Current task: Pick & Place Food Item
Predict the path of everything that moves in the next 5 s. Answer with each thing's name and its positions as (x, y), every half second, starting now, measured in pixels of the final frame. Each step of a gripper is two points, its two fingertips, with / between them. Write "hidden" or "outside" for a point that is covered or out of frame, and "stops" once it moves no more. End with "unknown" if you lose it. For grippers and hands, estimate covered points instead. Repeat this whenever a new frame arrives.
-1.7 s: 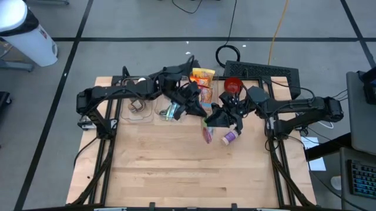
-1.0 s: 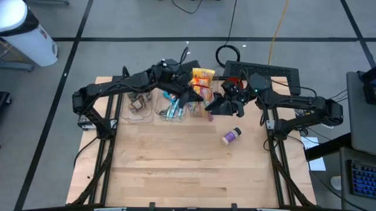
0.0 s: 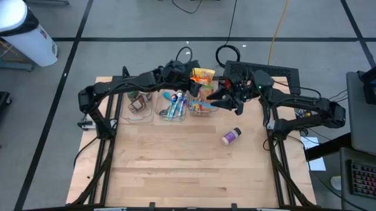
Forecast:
robot's left gripper: (201, 85)/(201, 85) (201, 92)/(201, 92) (202, 97)/(202, 97) (200, 94)/(202, 95) (197, 89)/(202, 91) (194, 74)/(196, 76) (184, 98)/(180, 105) (196, 119)/(190, 129) (197, 131)/(192, 140) (201, 107)/(200, 116) (204, 109)/(204, 117)
robot's right gripper: (211, 103)/(207, 98) (212, 101)/(209, 96) (211, 102)/(209, 97) (211, 102)/(209, 97) (213, 100)/(211, 95) (226, 87)/(223, 81) (226, 95)/(221, 91) (224, 110)/(218, 103) (222, 132)/(222, 122) (244, 137)/(242, 129) (244, 143)/(240, 136)

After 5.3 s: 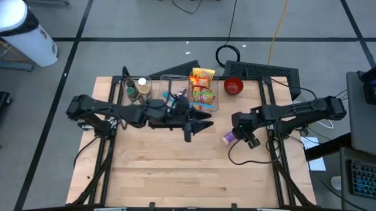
spice jar with purple label: (231, 136) (231, 136) (231, 136) (231, 136) (230, 136) (225, 133) (220, 128) (216, 123) (213, 122) (210, 120) (209, 123)
robot's left gripper: (211, 115)/(213, 122) (215, 108)/(216, 114) (215, 107)/(216, 113) (215, 107)/(216, 113) (215, 106)/(216, 112) (214, 107)/(216, 113) (212, 108)/(215, 115) (210, 110)/(214, 117) (209, 110)/(213, 118) (206, 116)/(210, 123) (206, 120)/(209, 126)
robot's right gripper: (239, 140)/(236, 133) (238, 138)/(237, 136) (241, 139)/(235, 129) (241, 139)/(235, 128) (239, 137)/(234, 128) (234, 137)/(231, 130) (223, 132)/(220, 124) (219, 128)/(216, 121) (219, 122)/(215, 116) stops

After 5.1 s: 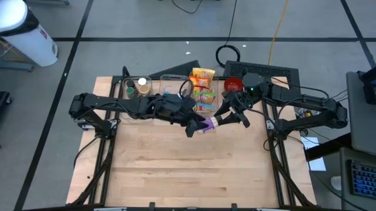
spice jar with purple label: (209, 124) (210, 124) (210, 124) (210, 125) (210, 125) (210, 125) (210, 125) (211, 126) (211, 126) (213, 124) (218, 118)
robot's left gripper: (205, 122)/(208, 128) (203, 124)/(206, 130) (205, 119)/(208, 125) (205, 112)/(207, 116) (204, 115)/(205, 116) (203, 118)/(206, 123) (206, 122)/(211, 129) (208, 125)/(213, 134) (210, 126)/(213, 132) (211, 126)/(213, 131) (215, 123)/(217, 128)
robot's right gripper: (218, 121)/(214, 115) (217, 120)/(213, 114) (217, 120)/(214, 115) (218, 122)/(215, 116) (218, 122)/(215, 116) (218, 122)/(215, 116) (218, 121)/(214, 115) (218, 121)/(214, 116) (218, 121)/(214, 116) (218, 121)/(214, 115) (224, 112)/(217, 102)

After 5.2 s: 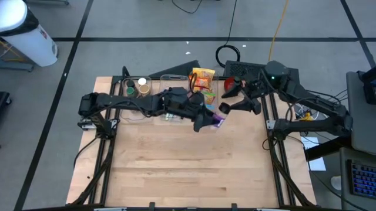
spice jar with purple label: (220, 115) (222, 95) (221, 91) (220, 88) (220, 88) (221, 90) (220, 91) (218, 100) (218, 105) (217, 111) (217, 114)
robot's left gripper: (219, 116)/(220, 121) (221, 97)/(223, 103) (221, 89)/(223, 95) (220, 88)/(222, 93) (220, 89)/(222, 94) (220, 89)/(222, 95) (220, 88)/(223, 95) (220, 87)/(222, 94) (219, 94)/(221, 101) (216, 95)/(218, 101) (219, 102)/(221, 109)
robot's right gripper: (228, 108)/(221, 99) (229, 105)/(221, 97) (225, 100)/(218, 93) (221, 103)/(214, 95) (220, 102)/(214, 95) (218, 103)/(215, 98) (218, 103)/(215, 98) (219, 110)/(215, 106) (219, 116)/(215, 112) (220, 122)/(215, 119) (219, 123)/(215, 119)

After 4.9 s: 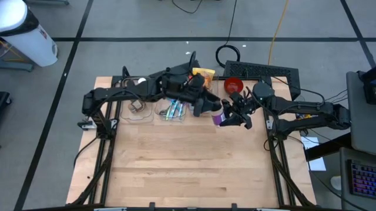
spice jar with purple label: (217, 114) (217, 113) (216, 109) (204, 106) (187, 109) hidden hidden hidden hidden hidden (146, 113)
robot's left gripper: (221, 100)/(222, 107) (219, 100)/(221, 106) (218, 99)/(219, 105) (202, 92)/(204, 99) (172, 101)/(176, 107) (140, 102)/(149, 105) (134, 106)/(143, 105) (131, 103)/(140, 102) (136, 104)/(144, 103) (139, 108)/(147, 107) (142, 109)/(149, 108)
robot's right gripper: (219, 123)/(215, 120) (219, 123)/(215, 119) (221, 122)/(215, 117) (227, 108)/(219, 104) (228, 109)/(219, 104) (222, 107)/(216, 102) (220, 104)/(215, 99) (219, 104)/(214, 100) (218, 107)/(213, 102) stops

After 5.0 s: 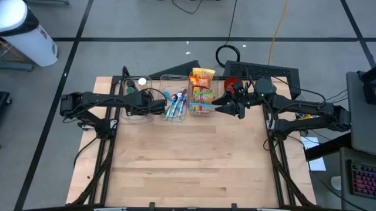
robot's left gripper: (142, 109)/(149, 108) (139, 109)/(151, 107) (141, 105)/(152, 104) (142, 96)/(150, 97) (155, 81)/(156, 83) (132, 94)/(132, 95) (134, 99)/(134, 100) (142, 104)/(142, 105) (146, 108)/(146, 109) stops
robot's right gripper: (215, 108)/(212, 103) (215, 108)/(212, 103) (215, 108)/(212, 103) (215, 108)/(212, 103) (214, 104)/(211, 99) (224, 87)/(222, 81) (233, 81)/(234, 75) (233, 83)/(234, 79) (235, 89)/(237, 84) (239, 94)/(243, 89) (239, 97)/(244, 92)

